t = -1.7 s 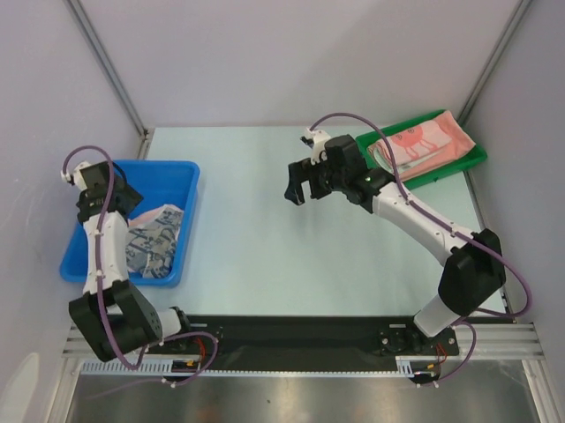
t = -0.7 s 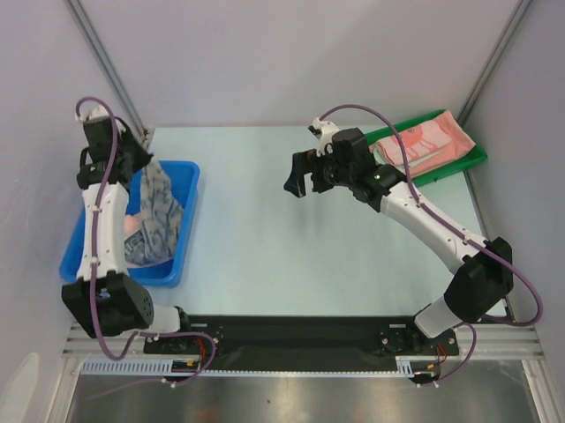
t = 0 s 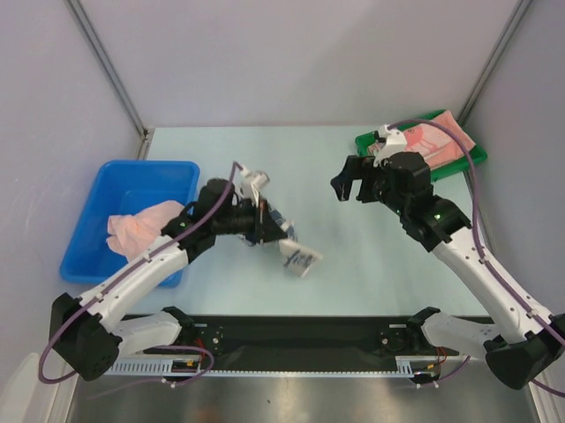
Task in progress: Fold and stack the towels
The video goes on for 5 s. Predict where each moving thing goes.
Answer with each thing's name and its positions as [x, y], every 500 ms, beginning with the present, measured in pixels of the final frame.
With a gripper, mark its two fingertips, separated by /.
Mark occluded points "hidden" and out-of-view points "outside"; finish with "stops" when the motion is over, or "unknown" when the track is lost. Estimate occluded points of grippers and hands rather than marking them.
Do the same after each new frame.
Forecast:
blue patterned towel: [280, 241] [275, 241] [273, 241] [283, 237] [288, 236] [290, 236] [281, 227] [281, 226] [284, 226] [286, 227] [289, 229]
robot's left gripper: [286, 234]/[286, 234] [275, 246]/[275, 246] [275, 242]/[275, 242] [265, 217]/[275, 217] [283, 220]/[292, 221] [307, 226]/[314, 227] [292, 195]/[292, 195] [283, 241]/[290, 243] [290, 251]/[290, 251] [298, 215]/[307, 217] [292, 209]/[302, 210]
robot's right gripper: [333, 181]/[362, 178] [308, 262]/[320, 254] [294, 269]/[300, 263] [332, 236]/[332, 236] [350, 264]/[350, 264] [350, 261]/[350, 261] [328, 205]/[328, 205] [346, 266]/[346, 266] [344, 251]/[344, 251] [343, 244]/[343, 244] [344, 245]/[344, 245]

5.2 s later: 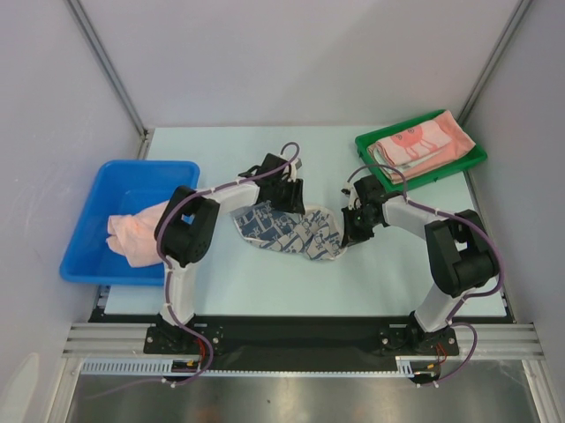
blue patterned towel: [290, 230] [290, 229] [299, 202] [313, 175] [317, 228] [309, 229] [301, 229] [297, 231] [298, 236] stops
robot's left gripper: [294, 212]/[304, 213] [302, 211]/[306, 212] [305, 155]/[305, 155] [274, 173]/[274, 173] [270, 162]/[270, 162] [265, 136]/[265, 136] [261, 155]/[261, 155] [264, 209]/[264, 209] [262, 230]/[262, 230] [253, 252]/[261, 254] [254, 254]/[260, 255]
robot's right gripper: [344, 245]/[344, 245] [343, 245]/[343, 245] [347, 170]/[347, 170] [403, 184]/[403, 184] [374, 154]/[374, 154] [325, 143]/[325, 143] [330, 156]/[330, 156] [334, 206]/[334, 206] [337, 233]/[337, 233] [338, 258]/[345, 256] [338, 256]/[346, 256]

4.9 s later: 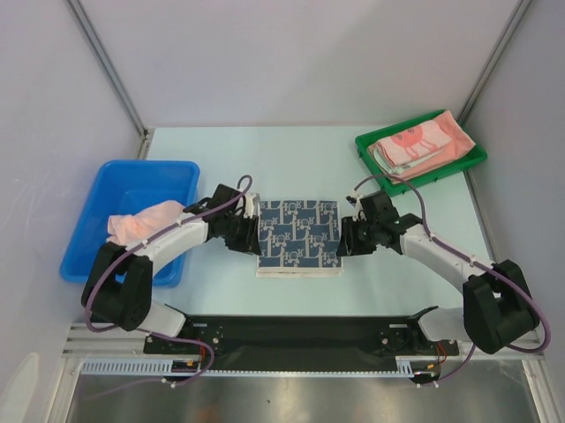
blue patterned towel: [298, 238] [298, 238] [298, 238] [298, 238] [297, 241] [295, 246] [294, 248] stops
robot's left gripper: [254, 252]/[260, 253] [259, 261]/[264, 261] [263, 263]/[263, 263] [261, 256]/[261, 256] [256, 272]/[256, 272] [255, 272]/[255, 272] [253, 277]/[253, 277] [249, 278]/[256, 279] [251, 217]/[261, 220] [246, 218]/[256, 222] [250, 212]/[258, 216]
robot's right gripper: [337, 254]/[345, 253] [341, 266]/[347, 266] [342, 267]/[342, 267] [341, 261]/[341, 261] [340, 273]/[340, 273] [339, 273]/[339, 273] [339, 275]/[339, 275] [339, 281]/[344, 282] [325, 217]/[335, 216] [330, 216]/[337, 213] [328, 216]/[332, 213]

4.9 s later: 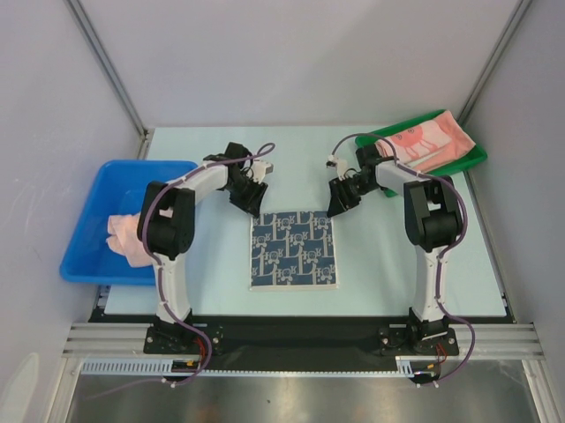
blue patterned towel: [293, 250] [293, 250] [293, 250] [290, 235] [297, 187] [296, 195] [298, 213] [295, 205] [295, 214] [295, 220] [295, 223]
robot's left gripper: [249, 212]/[258, 216] [251, 211]/[259, 215] [255, 216]/[257, 217] [256, 195]/[256, 195] [252, 161]/[252, 161] [251, 167]/[251, 167] [257, 184]/[257, 184] [258, 169]/[258, 169] [257, 193]/[257, 193] [259, 221]/[259, 221] [248, 224]/[255, 227]
robot's right gripper: [328, 216]/[333, 213] [328, 215]/[330, 214] [329, 215]/[329, 215] [330, 200]/[330, 200] [337, 149]/[337, 149] [343, 167]/[343, 167] [330, 181]/[330, 181] [333, 171]/[333, 171] [334, 194]/[334, 194] [336, 220]/[336, 220] [335, 233]/[343, 231]

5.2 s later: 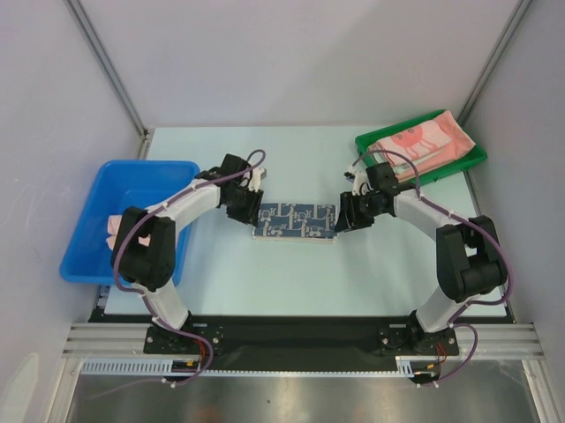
blue patterned towel: [295, 223] [295, 223] [295, 223] [295, 223] [295, 223] [295, 223] [302, 220] [347, 187] [392, 154] [409, 143] [409, 148]
robot's left gripper: [249, 223]/[257, 225] [245, 231]/[252, 232] [262, 209]/[269, 209] [260, 224]/[267, 224] [257, 231]/[264, 231] [256, 234]/[262, 233] [240, 211]/[250, 210] [230, 202]/[241, 203] [232, 205]/[242, 206] stops
robot's right gripper: [335, 230]/[343, 229] [333, 238]/[339, 238] [329, 218]/[335, 218] [325, 212]/[331, 213] [325, 217]/[342, 220] [319, 227]/[329, 228] [333, 225]/[333, 225] [385, 156]/[385, 156] [424, 140]/[424, 140] [439, 124]/[443, 123] [424, 135]/[452, 128]

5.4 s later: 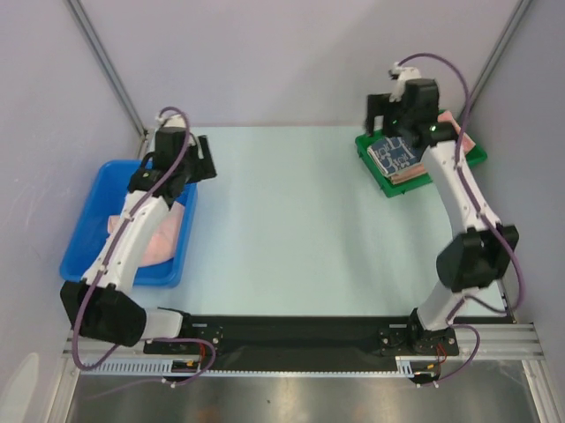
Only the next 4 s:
plain pink towel: [147, 234] [147, 234] [148, 230] [181, 195] [255, 162] [275, 240] [282, 263] [294, 234] [314, 237]
robot's left gripper: [185, 171]/[210, 166] [126, 226]/[145, 209] [148, 234]/[150, 233] [175, 162]/[175, 162] [273, 182]/[273, 182] [262, 242]/[277, 244] [262, 254]/[273, 255] [291, 218]/[291, 218] [270, 242]/[278, 242]
robot's right gripper: [365, 126]/[395, 123] [294, 199]/[319, 190] [294, 203]/[318, 192] [300, 193]/[326, 184] [348, 173]/[381, 171] [338, 224]/[363, 222] [308, 257]/[322, 255] [314, 229]/[314, 229] [302, 252]/[309, 249]

